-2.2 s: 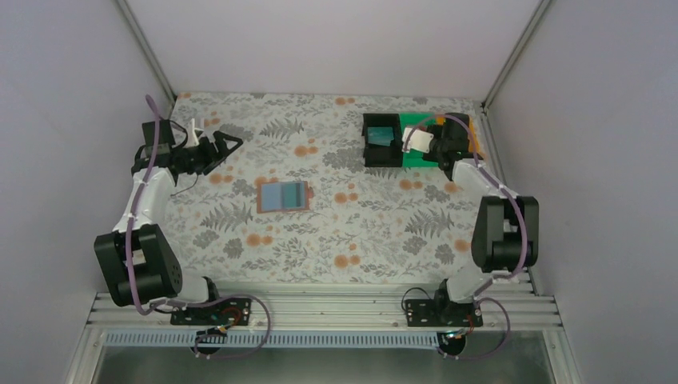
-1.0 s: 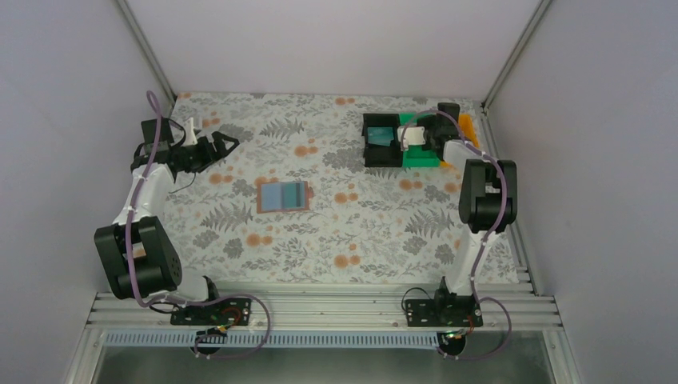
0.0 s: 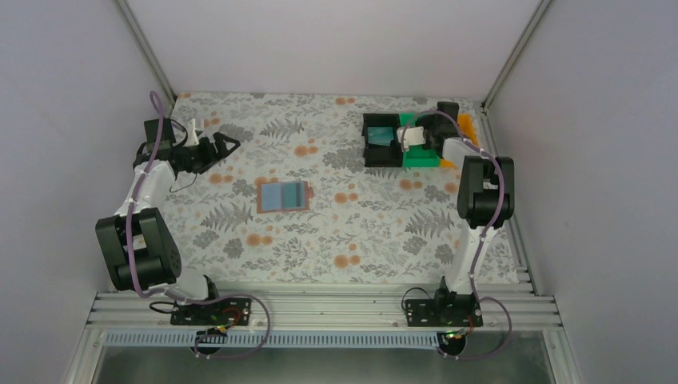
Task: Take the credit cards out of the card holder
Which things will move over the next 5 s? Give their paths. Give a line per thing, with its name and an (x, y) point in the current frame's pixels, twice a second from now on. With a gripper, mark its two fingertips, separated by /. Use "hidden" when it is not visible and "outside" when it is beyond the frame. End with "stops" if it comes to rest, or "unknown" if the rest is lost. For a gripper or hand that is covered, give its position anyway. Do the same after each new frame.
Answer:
brown card holder: (284, 196) (284, 196) (284, 196) (284, 196) (284, 196) (284, 196) (284, 196) (282, 196) (286, 196) (295, 197) (301, 197)
teal credit card: (293, 195) (293, 195) (293, 195) (293, 195) (293, 195) (293, 195) (293, 195) (291, 195) (295, 195) (304, 196) (309, 196)
robot's left gripper: (222, 156)/(239, 142) (222, 155)/(239, 142) (224, 179)/(241, 163) (235, 197)/(252, 182) (245, 205)/(263, 189) (247, 206)/(265, 190) (254, 203)/(270, 189) (255, 202)/(271, 189) (259, 201)/(275, 188) (268, 201)/(281, 191) (282, 202)/(287, 198)
robot's right gripper: (419, 129)/(417, 120) (421, 131)/(418, 112) (399, 104)/(410, 84) (323, 120)/(337, 114) (304, 178)/(318, 175) (297, 179)/(310, 176) (298, 192)/(312, 190) (308, 192)/(312, 192) stops

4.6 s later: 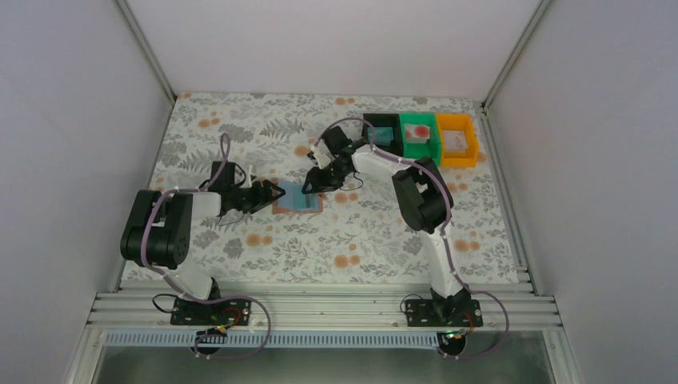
brown card holder: (298, 197) (302, 197) (307, 199) (309, 201) (309, 203) (310, 203) (310, 199) (309, 185) (308, 173) (292, 170) (282, 169)
teal credit card: (306, 196) (311, 196) (314, 197) (315, 200) (316, 202) (317, 203) (318, 204) hidden hidden (283, 169) (287, 167)
robot's left gripper: (273, 201)/(285, 193) (284, 204)/(285, 203) (286, 206)/(286, 206) (286, 207)/(286, 207) (286, 206)/(286, 206) (285, 206)/(285, 206) (283, 202)/(283, 202) (267, 176)/(281, 172) (280, 170)/(291, 171) stops
robot's right gripper: (301, 192)/(310, 191) (306, 188)/(313, 188) (309, 191)/(317, 192) (311, 194)/(321, 194) (307, 187)/(315, 189) (305, 192)/(313, 193) (312, 194)/(313, 194) (318, 181)/(318, 181) (318, 164)/(319, 164) (291, 163)/(291, 163) (288, 161)/(289, 161)

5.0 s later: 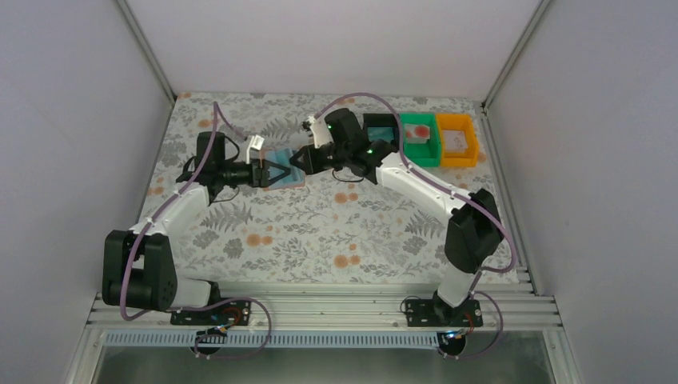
brown card holder: (282, 169) (284, 165) (284, 151) (292, 150) (294, 152) (300, 153) (308, 154) stops
teal credit card: (288, 167) (293, 163) (283, 150) (287, 150) (288, 153) (293, 154) (300, 155) stops
robot's left gripper: (283, 170)/(290, 171) (283, 169)/(284, 169) (287, 155)/(287, 155) (291, 154)/(291, 154) (291, 158)/(291, 158) (294, 161)/(294, 162) (293, 159)/(293, 167) (294, 158)/(290, 175) (295, 162)/(295, 163) stops
robot's right gripper: (290, 160)/(291, 160) (287, 164)/(292, 161) (268, 159)/(274, 150) (293, 153)/(297, 143) (298, 159)/(301, 152) (293, 164)/(293, 163) (305, 162)/(305, 161) (317, 162)/(317, 161) stops

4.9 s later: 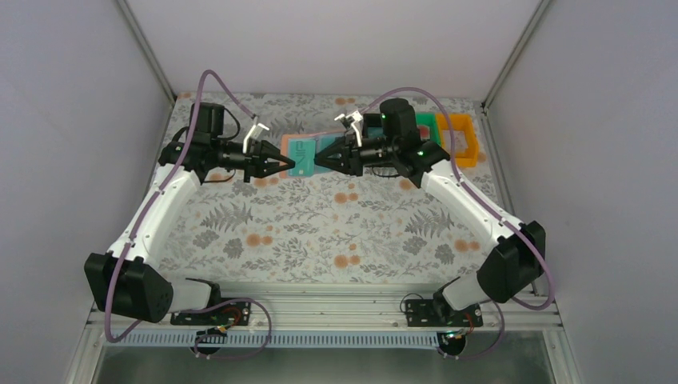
brown card holder: (312, 155) (312, 157) (312, 158) (313, 159) (314, 157) (302, 175) (299, 194) stops
teal credit card: (302, 157) (302, 159) (303, 161) (307, 162) (321, 158) (352, 139) (360, 137) (341, 151) (305, 179) (300, 168) (301, 151)
robot's left gripper: (295, 163)/(295, 164) (294, 163)/(294, 164) (294, 163)/(294, 167) (296, 166)/(295, 168) (295, 166)/(295, 166) (287, 177)/(288, 178) (288, 198)/(290, 197) (240, 180)/(263, 173) (285, 158)/(287, 184) (291, 171)/(294, 191) (295, 156)/(298, 166)
robot's right gripper: (315, 162)/(315, 159) (307, 163)/(308, 160) (308, 166)/(308, 165) (314, 167)/(314, 167) (324, 164)/(324, 163) (364, 138)/(364, 137) (364, 142)/(365, 142) (352, 152)/(353, 152) (307, 183)/(307, 182) (305, 180)/(305, 179) (306, 155)/(306, 155)

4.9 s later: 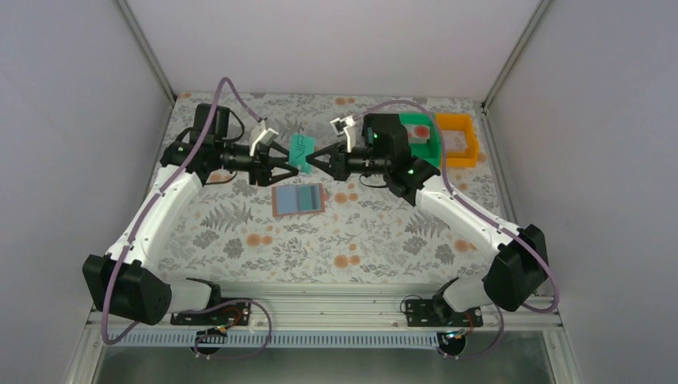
teal credit card: (301, 153) (302, 139) (301, 141) (276, 129) (261, 124) (263, 128) (268, 135) (296, 141) (361, 137) (380, 136) (379, 136)
robot's left gripper: (295, 158)/(298, 171) (296, 159)/(296, 159) (298, 154)/(298, 154) (264, 133)/(264, 133) (262, 141)/(262, 141) (262, 146)/(262, 146) (266, 147)/(266, 147) (258, 134)/(259, 134) (236, 144)/(254, 140) (239, 149)/(256, 146) (240, 153)/(257, 149)
robot's right gripper: (306, 159)/(306, 158) (306, 146)/(306, 146) (303, 150)/(305, 147) (321, 136)/(327, 117) (284, 142)/(279, 138) (277, 133)/(272, 130) (270, 130)/(270, 130) (284, 140)/(284, 140) (343, 103)/(343, 103) (386, 109)/(386, 108) (385, 125)/(385, 125)

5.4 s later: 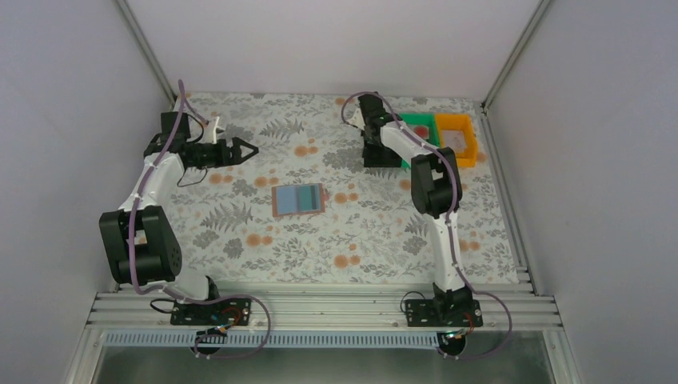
robot's left gripper: (241, 153)/(258, 149) (242, 156)/(258, 151) (251, 184)/(268, 175) (256, 209)/(275, 196) (256, 212)/(275, 197) (260, 212)/(277, 197) stops
robot's right gripper: (379, 129)/(383, 121) (379, 131)/(391, 104) (360, 77)/(391, 54) (296, 155)/(322, 141) (306, 196)/(332, 188) (301, 200)/(324, 194) (298, 201)/(318, 196) (296, 201)/(315, 197) (294, 200)/(311, 197) (296, 198)/(312, 195) (307, 201)/(325, 197)

